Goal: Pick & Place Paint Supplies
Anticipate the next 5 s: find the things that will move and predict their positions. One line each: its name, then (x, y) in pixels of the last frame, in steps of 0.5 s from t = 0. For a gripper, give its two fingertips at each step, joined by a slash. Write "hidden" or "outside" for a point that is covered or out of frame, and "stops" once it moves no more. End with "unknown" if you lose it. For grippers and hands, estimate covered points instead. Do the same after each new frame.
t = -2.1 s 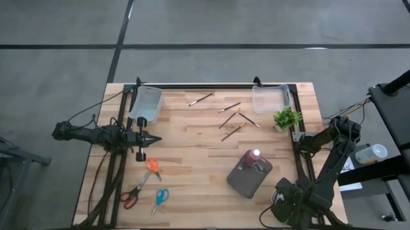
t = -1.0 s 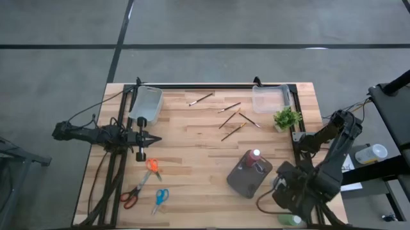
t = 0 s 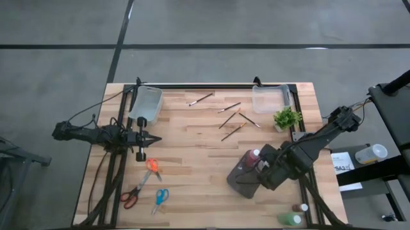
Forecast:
robot's right gripper: (267, 169)/(272, 161) (265, 171)/(271, 163) (266, 172)/(272, 166) (266, 172)/(272, 166) (265, 173)/(271, 166) (264, 174)/(272, 165) (264, 174)/(273, 164) (267, 172)/(276, 161) (273, 181)/(280, 169) (291, 199)/(294, 183) (302, 204)/(301, 187)

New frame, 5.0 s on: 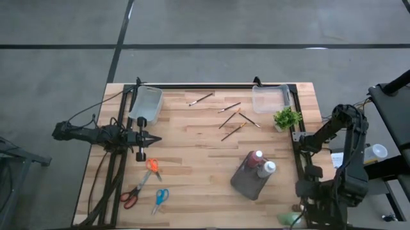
robot's right gripper: (302, 204)/(301, 187) (307, 207)/(305, 190) (307, 212)/(306, 195) (307, 215)/(307, 198) (307, 214)/(306, 197) (305, 213)/(304, 196) (304, 213)/(303, 197) (303, 215)/(301, 198) (303, 213)/(301, 201) (303, 210)/(302, 204) (303, 210)/(302, 204)

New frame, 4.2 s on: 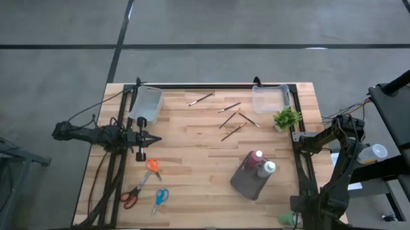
small brown paint bottle: hidden hidden hidden hidden (298, 190) (286, 185) (272, 184) (250, 177) hidden hidden hidden
robot's right gripper: (303, 211)/(302, 202) (303, 211)/(302, 204) (304, 211)/(302, 204) (307, 202)/(306, 195) (301, 193)/(300, 185) (289, 188)/(290, 182) (274, 188)/(277, 182) (255, 181)/(258, 175) (248, 180)/(251, 175) (244, 180)/(247, 175) (242, 181)/(246, 176)

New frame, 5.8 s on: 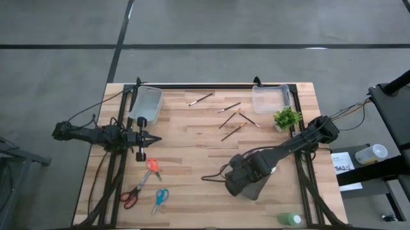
robot's right gripper: (240, 182)/(244, 178) (237, 182)/(242, 180) (237, 181)/(243, 180) (239, 178)/(245, 179) (237, 179)/(243, 179) (237, 179)/(243, 179) (235, 179)/(245, 180) (235, 179)/(245, 180) (235, 179)/(245, 178) (236, 180)/(245, 175) (253, 195)/(259, 186)

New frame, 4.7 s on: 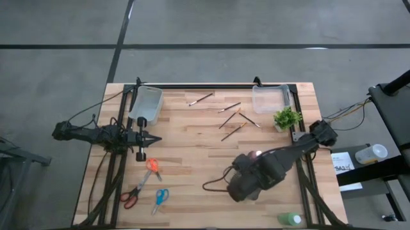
robot's right gripper: (239, 184)/(247, 177) (264, 205)/(270, 195) (283, 224)/(289, 214) (293, 227)/(300, 218) (296, 229)/(302, 219) (295, 225)/(301, 216) (294, 224)/(300, 215) (294, 225)/(300, 216) (294, 225)/(300, 216) (297, 223)/(300, 219) (295, 223)/(301, 215)

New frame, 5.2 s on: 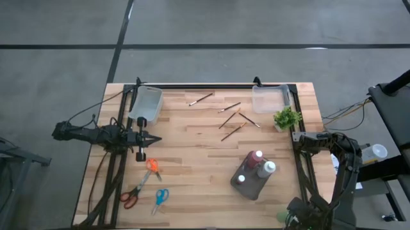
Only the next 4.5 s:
green paint bottle: (288, 218) (288, 218) (288, 218) (288, 218) (288, 218) (288, 217) (288, 215) (284, 210) (273, 203) (262, 195)
robot's right gripper: (294, 221)/(300, 213) (292, 221)/(299, 212) (294, 219)/(298, 214) (294, 219)/(298, 215) (294, 219)/(298, 215) (294, 218)/(298, 213) (293, 217)/(297, 213) (288, 213)/(292, 210) (277, 200)/(281, 198) (271, 193)/(275, 191)

